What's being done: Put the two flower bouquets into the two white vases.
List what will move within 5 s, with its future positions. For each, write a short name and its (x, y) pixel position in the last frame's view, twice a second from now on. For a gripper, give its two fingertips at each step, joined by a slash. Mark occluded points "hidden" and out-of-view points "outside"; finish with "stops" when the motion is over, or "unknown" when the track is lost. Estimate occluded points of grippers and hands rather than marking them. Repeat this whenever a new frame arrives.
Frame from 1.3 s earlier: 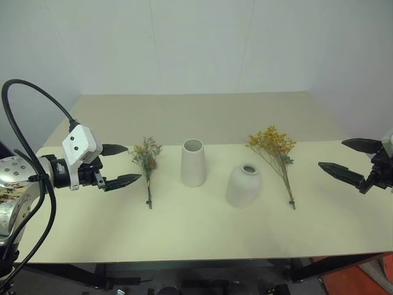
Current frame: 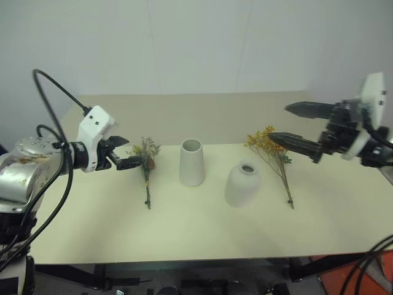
green bouquet with pine cone: (146, 167) (146, 167) (146, 167) (144, 168) (135, 139) (149, 92) (179, 47) (185, 57) (187, 71) (192, 96) (196, 120)
left gripper: (130, 142)/(146, 160) (129, 160)/(147, 171) (130, 177)/(151, 184) (139, 180)/(149, 182) (132, 158)/(135, 159) (149, 123)/(152, 124) (187, 88)/(189, 90) (190, 99)/(192, 101) (190, 115)/(193, 118) (179, 129)/(188, 138) (174, 138)/(188, 161)
right gripper: (284, 109)/(267, 135) (250, 107)/(236, 132) (233, 106)/(221, 131) (236, 104)/(224, 129) (239, 104)/(226, 129) (241, 108)/(228, 132) (243, 114)/(230, 138) (243, 114)/(231, 139) (245, 113)/(233, 138) (251, 114)/(237, 138) (262, 119)/(247, 143)

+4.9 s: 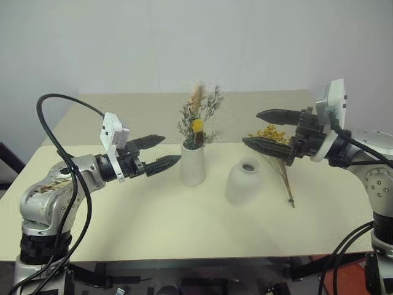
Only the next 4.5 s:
yellow flower bouquet: (274, 158) (274, 158) (274, 158) (274, 157) (274, 146) (289, 94) (305, 42) (283, 69) (261, 97) (251, 114)
left gripper: (165, 138)/(181, 156) (200, 147)/(212, 164) (234, 157)/(242, 167) (245, 161)/(251, 169) (244, 160)/(249, 168) (234, 157)/(242, 169) (220, 151)/(232, 170) (221, 152)/(233, 172) stops
right gripper: (256, 116)/(242, 140) (270, 136)/(258, 154) (280, 158)/(272, 167) (281, 169)/(276, 175) (283, 167)/(279, 171) (283, 124)/(279, 127) (269, 81)/(266, 83) (260, 103)/(252, 111) (250, 126)/(237, 138) (248, 141)/(230, 157)

